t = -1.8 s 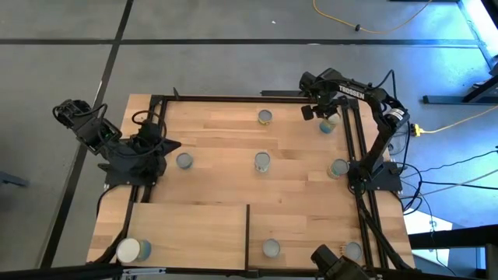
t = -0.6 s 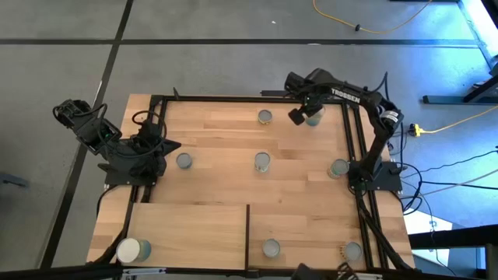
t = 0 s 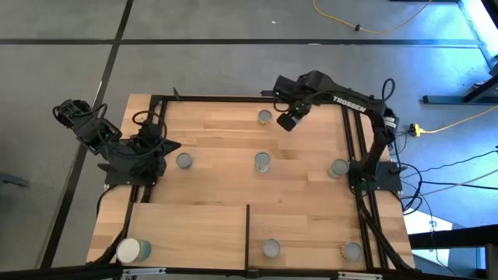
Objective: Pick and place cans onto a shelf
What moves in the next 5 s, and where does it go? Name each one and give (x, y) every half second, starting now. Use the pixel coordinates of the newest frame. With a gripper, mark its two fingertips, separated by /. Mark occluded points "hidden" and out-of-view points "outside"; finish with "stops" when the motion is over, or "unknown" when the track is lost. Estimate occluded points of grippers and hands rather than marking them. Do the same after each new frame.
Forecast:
blue canister with white lid: (296, 114) (265, 121) (255, 136) hidden hidden hidden hidden hidden hidden hidden (261, 143)
robot's left gripper: (182, 145)/(182, 145) (181, 149)/(181, 149) (181, 150)/(181, 150) (181, 150)/(181, 150) (181, 150)/(181, 150) (181, 152)/(181, 152) (181, 154)/(181, 154) (181, 154)/(181, 154) (181, 154)/(181, 154) (184, 151)/(184, 151) (211, 139)/(211, 139)
robot's right gripper: (296, 114)/(296, 114) (271, 124)/(271, 124) (260, 136)/(260, 136) (265, 138)/(265, 138) (265, 143)/(266, 142) (264, 142)/(264, 141) (262, 142)/(262, 141) (260, 142)/(261, 139) (251, 137)/(251, 134) (258, 136)/(258, 132) (287, 138)/(286, 134)

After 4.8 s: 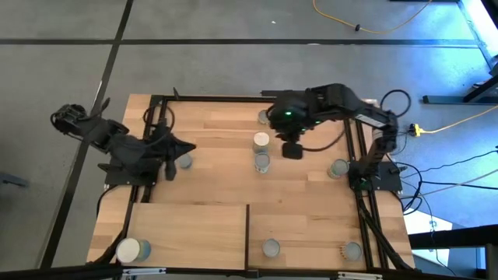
blue canister with white lid: (261, 143) (261, 143) (261, 143) (261, 143) (261, 143) (261, 143) (261, 143) (261, 142) (259, 143) (253, 140) (246, 136)
robot's left gripper: (197, 146)/(197, 146) (232, 133)/(232, 134) (252, 143)/(252, 147) (258, 146)/(258, 149) (257, 143)/(257, 147) (257, 141)/(257, 144) (259, 142)/(258, 145) (259, 145)/(258, 147) (258, 147)/(258, 147) (261, 138)/(261, 138) (256, 133)/(256, 133)
robot's right gripper: (277, 138)/(277, 133) (301, 134)/(301, 130) (317, 129)/(317, 124) stops

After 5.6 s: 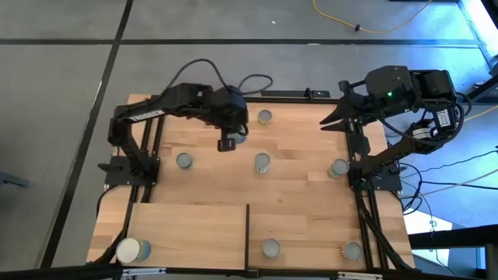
blue canister with white lid: (237, 131) (217, 151) (197, 170) (177, 189) (174, 205) (171, 221) (169, 230) stops
robot's left gripper: (241, 128)/(241, 128) (215, 134)/(215, 134) (188, 154)/(188, 154) (175, 189)/(175, 190) (167, 218)/(167, 218) (169, 235)/(169, 235) (169, 236)/(169, 237) (166, 237)/(167, 239) (165, 233)/(165, 233) (172, 216)/(172, 216) (160, 202)/(160, 202)
robot's right gripper: (321, 130)/(320, 125) (321, 130)/(320, 125) (320, 130)/(320, 125) (318, 128)/(317, 123) (318, 127)/(317, 122) (316, 125)/(315, 120) (316, 125)/(315, 120) (316, 125)/(315, 120) (313, 124)/(312, 118) (300, 134)/(299, 129) (298, 136)/(297, 131)

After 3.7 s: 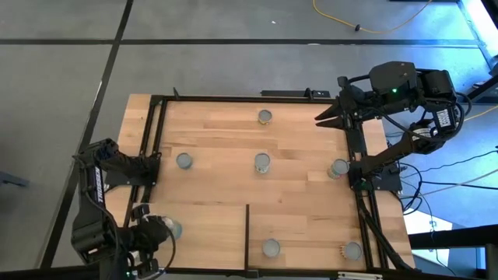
blue canister with white lid: (169, 228) (168, 228) (166, 229) (166, 229) (166, 229) (166, 230) (163, 233) (158, 238) (157, 239) (158, 240) (160, 244)
robot's left gripper: (164, 238)/(164, 239) (168, 226)/(168, 226) (169, 205)/(169, 205) (161, 202)/(161, 202) (165, 209)/(165, 209) (168, 214)/(168, 214) (168, 219)/(168, 219) (170, 220)/(170, 220) (154, 216)/(154, 216) (152, 227)/(152, 227) (157, 233)/(157, 233)
robot's right gripper: (315, 125)/(315, 120) (308, 128)/(308, 123) (298, 135)/(297, 131) stops

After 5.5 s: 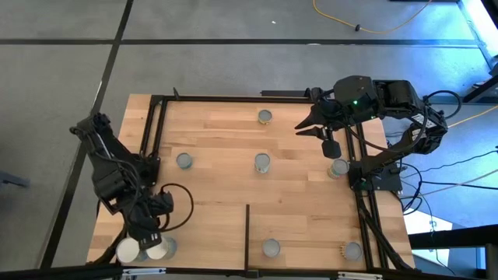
tin can with silver top: (262, 162) (262, 162) (262, 162) (262, 162) (262, 162) (262, 162) (262, 162) (262, 162) (260, 162) (258, 161) (253, 153)
robot's left gripper: (157, 229)/(157, 229) (168, 192)/(168, 192) (169, 155)/(169, 155) (167, 142)/(167, 142) (168, 138)/(168, 138) (168, 141)/(168, 141) (168, 144)/(168, 144) (168, 144)/(168, 144) (168, 145)/(168, 145) (168, 147)/(168, 147) (167, 151)/(167, 151)
robot's right gripper: (296, 134)/(295, 129) (298, 136)/(297, 131) (306, 136)/(305, 131) (315, 137)/(315, 133) (299, 135)/(301, 132) (275, 144)/(277, 142) (268, 156)/(270, 154) (267, 155)/(269, 153) (264, 157)/(267, 154) (262, 154)/(262, 153) (259, 141)/(259, 141)

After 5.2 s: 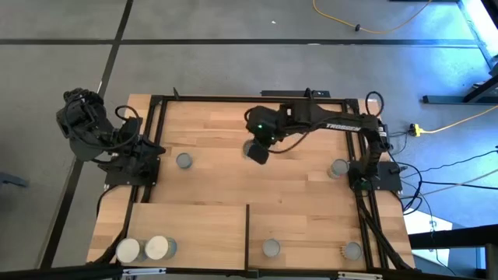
tin can with silver top: (251, 149) (234, 166) (236, 186) (237, 207) (239, 228) (238, 228) (238, 229) (237, 229) (238, 229) (234, 228) (233, 227)
robot's right gripper: (254, 141)/(254, 141) (238, 157)/(238, 157) (232, 180)/(232, 180) (244, 206)/(244, 206) (239, 218)/(239, 218) (238, 219)/(238, 219) (237, 219)/(237, 218) (236, 219)/(235, 218) (236, 220)/(235, 219) (232, 221)/(230, 217) (229, 196)/(229, 196)

